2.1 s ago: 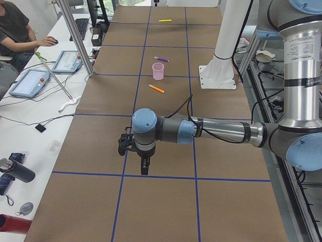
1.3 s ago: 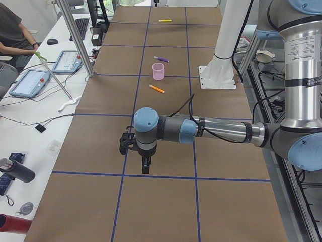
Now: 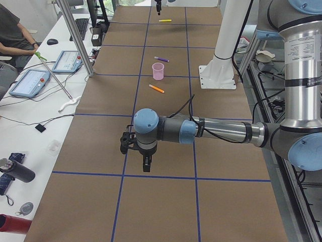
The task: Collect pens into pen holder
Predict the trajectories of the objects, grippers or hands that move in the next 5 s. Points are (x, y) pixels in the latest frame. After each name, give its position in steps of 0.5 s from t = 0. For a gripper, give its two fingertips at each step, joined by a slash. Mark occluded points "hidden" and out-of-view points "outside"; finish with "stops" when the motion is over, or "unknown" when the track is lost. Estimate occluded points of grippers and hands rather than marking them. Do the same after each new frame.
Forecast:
robot's right gripper: (160, 17)/(161, 12) (161, 19)/(161, 15) (163, 21)/(163, 17) (164, 22)/(163, 18) (164, 22)/(163, 18) (164, 22)/(164, 19) stops

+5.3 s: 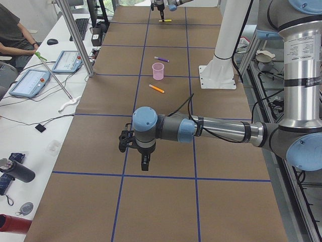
yellow pen: (165, 21) (164, 20) (163, 20) (159, 22) (155, 24) (151, 28) (151, 39) (152, 49) (153, 53) (155, 56) (156, 62)
robot's left gripper: (146, 168)/(148, 150) (146, 167)/(148, 150) (145, 166)/(148, 148) (143, 155)/(147, 138) (138, 134)/(144, 118) (137, 116)/(142, 103) (137, 115)/(144, 104) (135, 125)/(146, 116) (135, 127)/(146, 118) stops
robot's right gripper: (164, 23)/(164, 22) (165, 23)/(164, 22) (163, 23)/(163, 22) (158, 21)/(158, 21) (153, 20)/(154, 19) (149, 29)/(150, 28) (148, 39)/(149, 39) (150, 50)/(152, 50) (152, 53)/(153, 52) (154, 56)/(155, 56) (154, 59)/(155, 59)

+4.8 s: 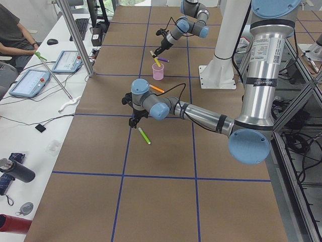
yellow pen: (155, 59) (158, 68) stops
green pen: (144, 136) (144, 136) (144, 136) (144, 136) (144, 136) (144, 136) (144, 136) (144, 136) (141, 129) (138, 123) (138, 104)
robot's left gripper: (135, 127)/(146, 118) (135, 129)/(146, 120) (136, 133)/(146, 123) (139, 131)/(148, 123) (140, 131)/(150, 126) (139, 134)/(147, 130) (138, 134)/(145, 130) (138, 135)/(145, 132) (140, 134)/(143, 133) (136, 125)/(138, 124) (132, 100)/(134, 99)
robot's right gripper: (154, 59)/(155, 58) (153, 61)/(156, 59) (154, 57)/(159, 54) (151, 48)/(156, 44) (150, 42)/(155, 38) (151, 39)/(155, 35) stops

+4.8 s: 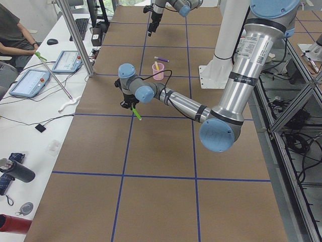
green pen: (136, 112) (142, 90) (147, 68) (151, 52) (152, 55) (154, 57) hidden hidden hidden hidden hidden
robot's left gripper: (132, 110)/(134, 108) (137, 85)/(139, 84) (145, 63)/(147, 62) (149, 50)/(150, 49) (151, 54)/(153, 53) (151, 55)/(153, 54) (151, 55)/(155, 53) (151, 59)/(156, 56) (148, 76)/(152, 73) (143, 88)/(147, 84) (143, 90)/(147, 86)
robot's right gripper: (150, 38)/(154, 34) (149, 36)/(154, 32) (150, 35)/(153, 30) (150, 35)/(153, 30) (149, 35)/(153, 30) (149, 35)/(153, 30) (149, 35)/(153, 30) (150, 36)/(153, 31) (153, 43)/(157, 38) (151, 53)/(156, 48) (153, 59)/(158, 55)

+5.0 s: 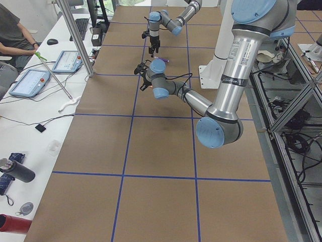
purple pen: (162, 59) (162, 59) (162, 59) (162, 59) (162, 59) (162, 59) (160, 56) (155, 52) (150, 48) hidden hidden
robot's left gripper: (143, 90)/(147, 86) (142, 90)/(149, 82) (142, 90)/(149, 81) (142, 90)/(149, 81) (142, 90)/(149, 81) (142, 90)/(149, 81) (143, 89)/(149, 79) (148, 87)/(155, 79) (151, 85)/(158, 78) (152, 88)/(159, 80) (152, 89)/(159, 81)
robot's right gripper: (153, 59)/(158, 54) (157, 60)/(161, 56) (158, 60)/(162, 57) (160, 62)/(163, 58) (161, 62)/(162, 59) (161, 61)/(162, 60) (160, 59)/(161, 58) (155, 53)/(156, 52) (149, 50)/(150, 50) (147, 53)/(148, 53) (152, 59)/(153, 58)

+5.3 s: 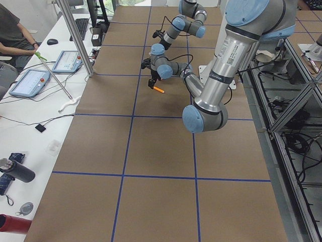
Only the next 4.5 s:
robot's right gripper: (154, 61)/(155, 60) (155, 63)/(156, 62) (155, 59)/(159, 55) (152, 45)/(156, 42) (150, 41)/(155, 37) (150, 41)/(154, 37) stops

